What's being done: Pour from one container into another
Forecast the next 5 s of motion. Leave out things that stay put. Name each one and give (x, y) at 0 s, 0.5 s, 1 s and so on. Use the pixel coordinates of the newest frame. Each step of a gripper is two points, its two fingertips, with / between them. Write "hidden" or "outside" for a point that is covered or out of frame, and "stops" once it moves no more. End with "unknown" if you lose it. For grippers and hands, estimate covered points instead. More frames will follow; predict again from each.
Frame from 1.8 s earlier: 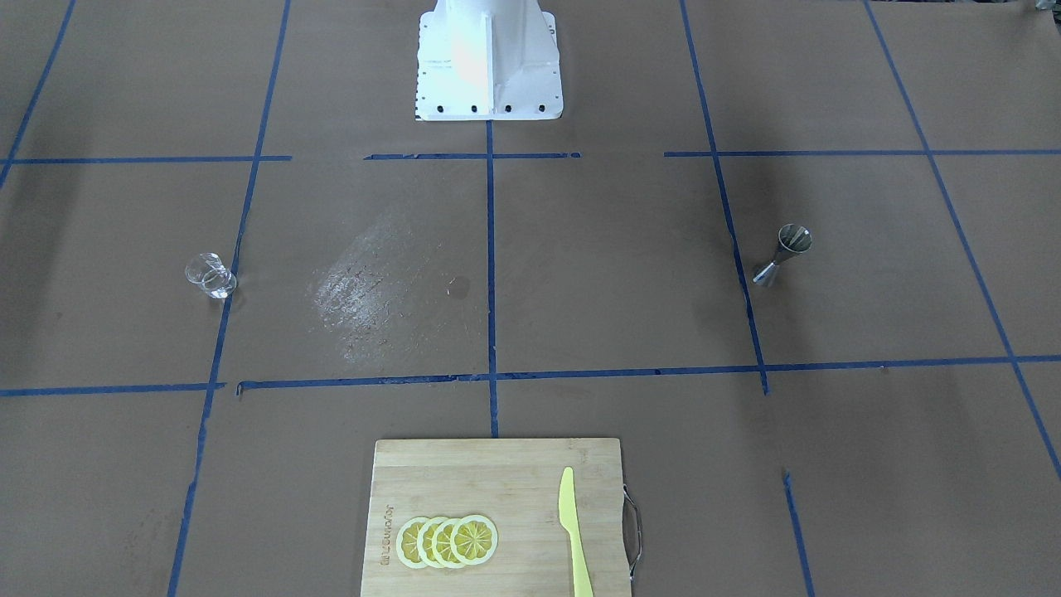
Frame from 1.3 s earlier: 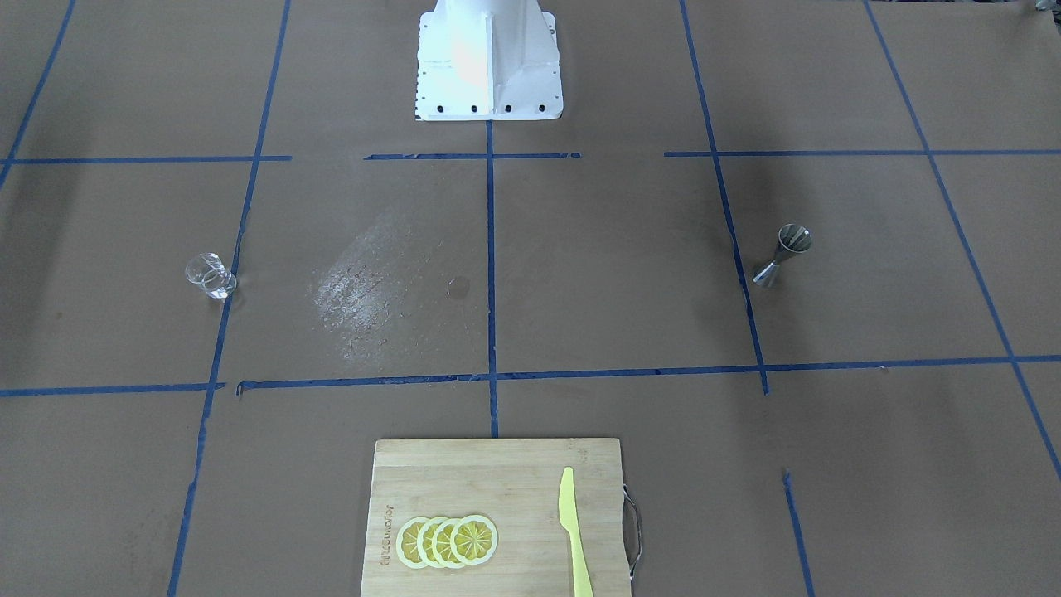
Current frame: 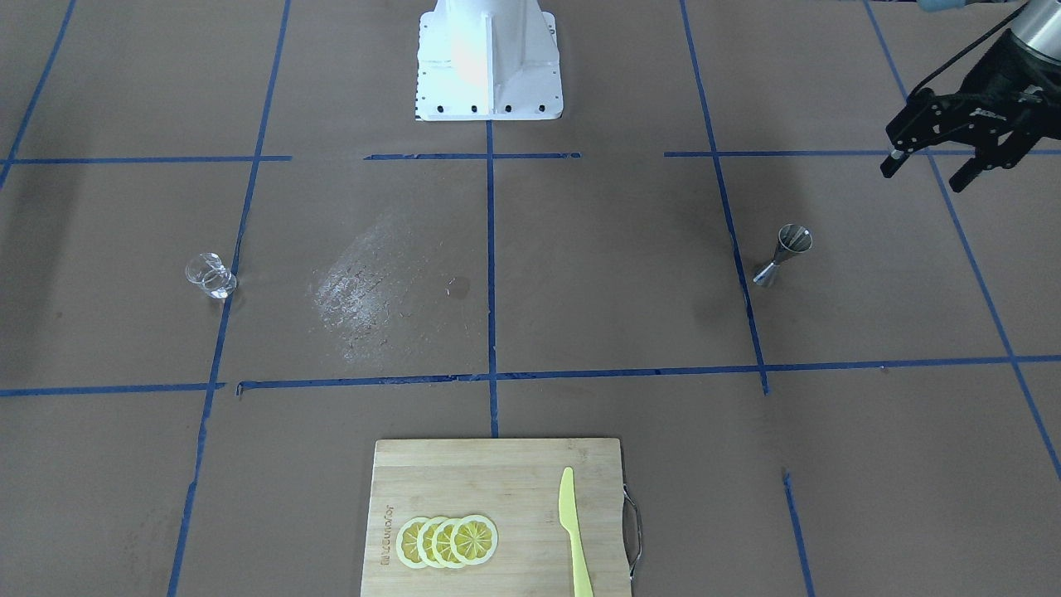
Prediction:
robot's left gripper: (954, 187)/(889, 174) (892, 178)/(836, 169) (847, 185)/(792, 182) (822, 189)/(769, 192) (827, 203)/(773, 209) (810, 228)/(757, 236) (799, 248)/(750, 255) (797, 259)/(754, 267) (795, 266)/(764, 272) stops
robot's right gripper: outside outside outside outside outside outside outside (12, 228)/outside (31, 225)/outside stops

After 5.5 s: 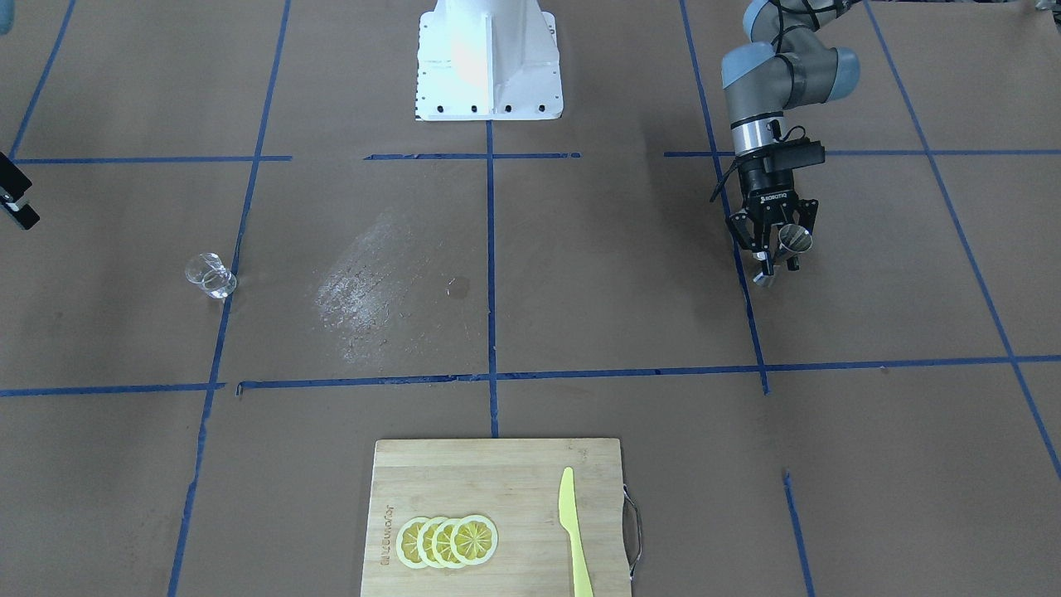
steel jigger: (782, 255) (769, 252) (756, 249) (737, 244) (692, 232) (659, 229) (631, 223) (618, 221) stops
robot's left gripper: (794, 271)/(770, 276) (791, 273)/(776, 276) (781, 272)/(769, 274) (739, 270)/(726, 271) (695, 259)/(680, 258) (653, 254)/(639, 252) (622, 250)/(607, 246) stops
robot's right gripper: (32, 224)/outside (33, 224)/outside (38, 223)/outside (86, 213)/(26, 214) (160, 213)/(100, 214) (199, 212)/(139, 213) (213, 222)/(152, 223) (223, 243)/(161, 242) (234, 256)/(172, 255) (232, 264)/(172, 263) (238, 264)/(178, 265)

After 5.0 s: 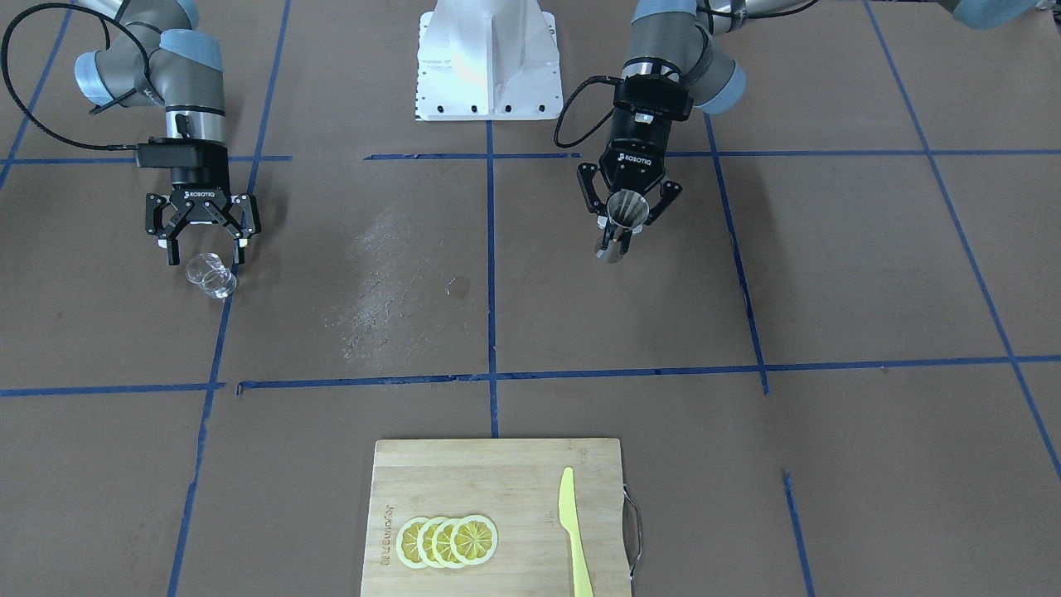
robot's right gripper: (239, 264)/(179, 265) (244, 263)/(183, 266) (258, 268)/(198, 274) (256, 272)/(195, 278) (245, 280)/(183, 285) (245, 283)/(184, 288) (248, 284)/(189, 289) stops

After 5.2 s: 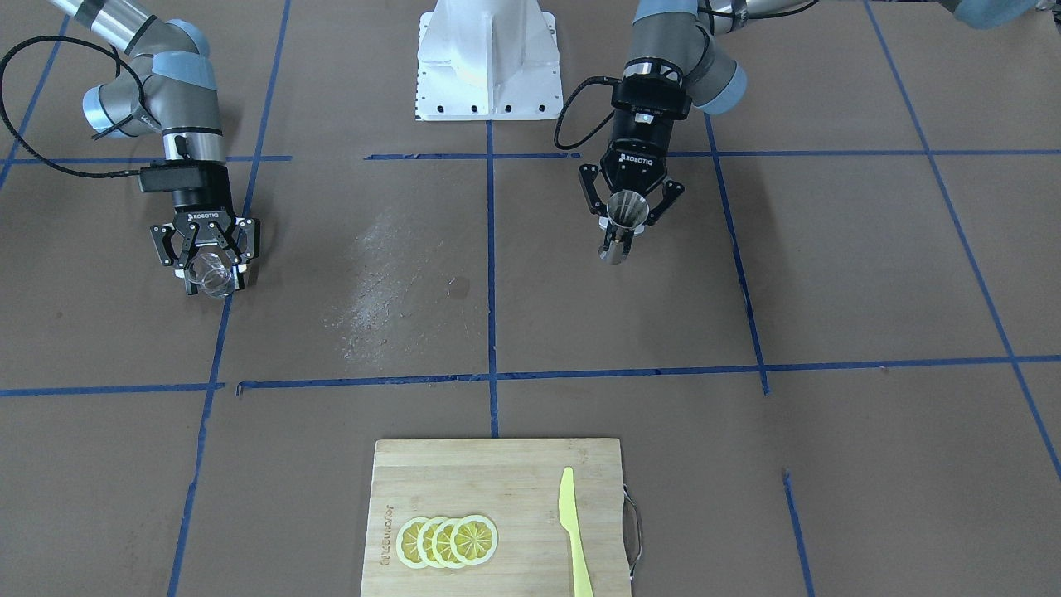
steel jigger: (623, 224) (618, 222) (610, 220) (571, 218) (531, 218) (503, 220) (477, 223) (458, 227) (439, 231) (429, 232) (425, 232)
small clear glass cup: (214, 274) (213, 270) (211, 265) (228, 253) (254, 240) (285, 231) (315, 221) (330, 215) (345, 208) (356, 204) (364, 201)
robot's left gripper: (624, 253)/(608, 249) (623, 251)/(608, 248) (617, 250)/(602, 246) (569, 251)/(554, 247) (532, 246)/(518, 240) (508, 247)/(495, 240) (476, 250)/(464, 244) (455, 260)/(443, 253) (439, 262)/(426, 255) (433, 262)/(420, 255) (427, 261)/(415, 253)
robot's right gripper: (241, 289)/(196, 293) (233, 294)/(199, 297) (233, 286)/(198, 292) (248, 270)/(209, 279) (280, 260)/(241, 274) (321, 249)/(281, 263) (347, 242)/(309, 254) (358, 234)/(321, 246) (373, 227)/(338, 240) (381, 223)/(347, 235) (389, 220)/(356, 232)

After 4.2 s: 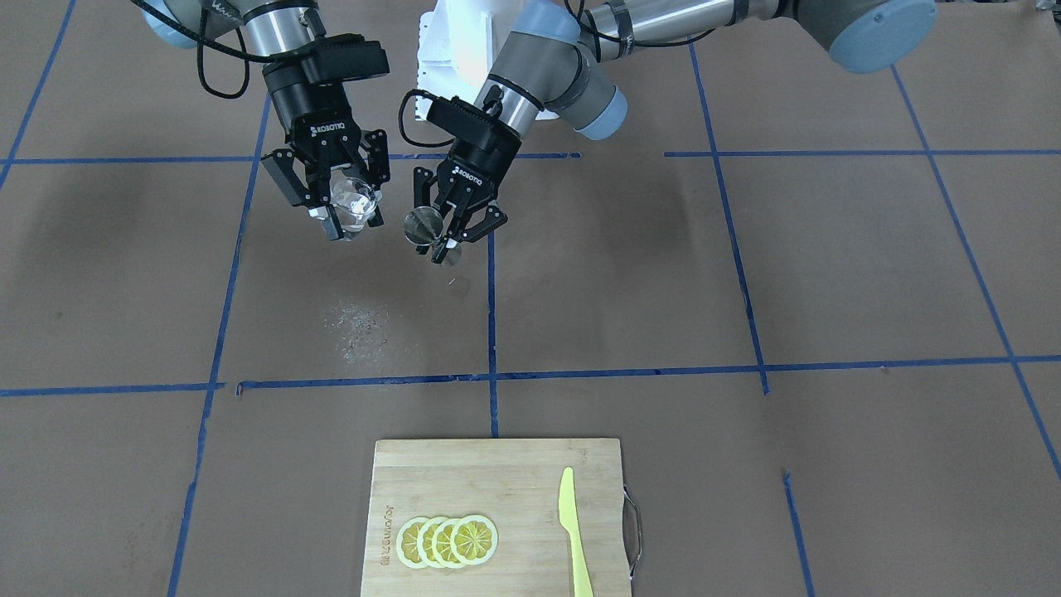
robot's right gripper: (376, 226)/(341, 238) (385, 221)/(352, 233) (386, 222)/(353, 234) (380, 229)/(346, 239) (384, 230)/(352, 239) (374, 235)/(343, 242) (379, 230)/(350, 236) (377, 228)/(351, 231) (386, 220)/(365, 221) (386, 220)/(366, 219) (377, 224)/(358, 222)

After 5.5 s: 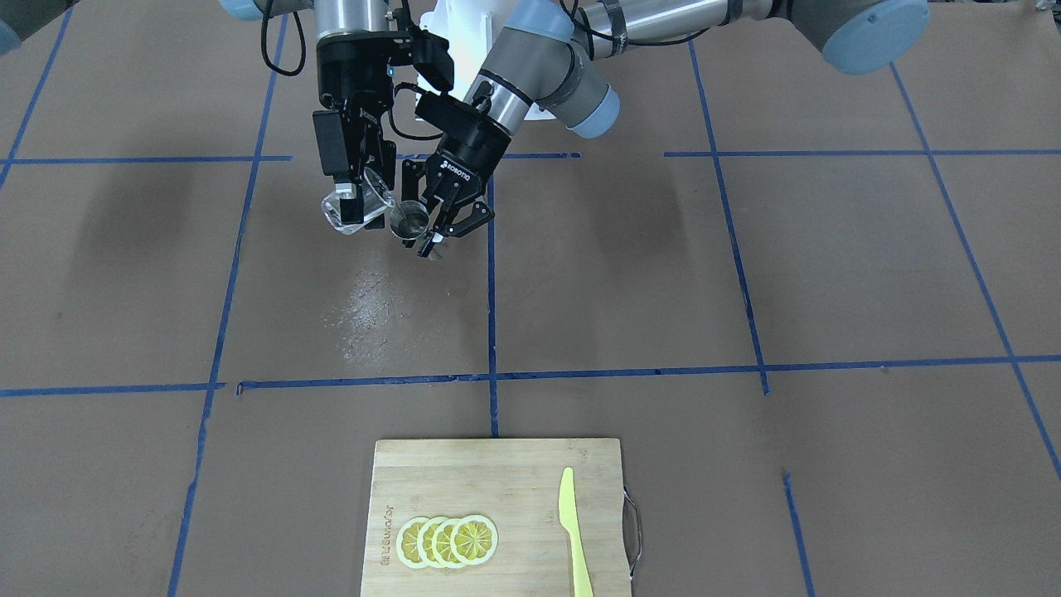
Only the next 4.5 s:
steel jigger: (416, 227) (416, 227) (416, 227) (416, 227) (416, 227) (418, 228) (420, 230) (437, 236) (495, 257) (552, 277)
small clear glass cup: (356, 204) (357, 204) (360, 203) (364, 201) (369, 199) (356, 199) (339, 199) (317, 202) (283, 211) (248, 220)
robot's left gripper: (420, 254)/(407, 247) (420, 255)/(408, 247) (419, 254)/(407, 247) (420, 254)/(407, 247) (418, 253)/(406, 245) (419, 253)/(406, 245) (420, 254)/(408, 246) (424, 261)/(411, 252) (460, 276)/(446, 267) (535, 301)/(520, 294)
robot's right gripper: (374, 228)/(355, 224) (375, 230)/(355, 225) (379, 229)/(360, 224) (387, 224)/(366, 219) (389, 222)/(364, 217) (388, 222)/(358, 217) (373, 221)/(336, 216) (341, 233)/(294, 228) (313, 248)/(263, 245) (279, 251)/(231, 249)

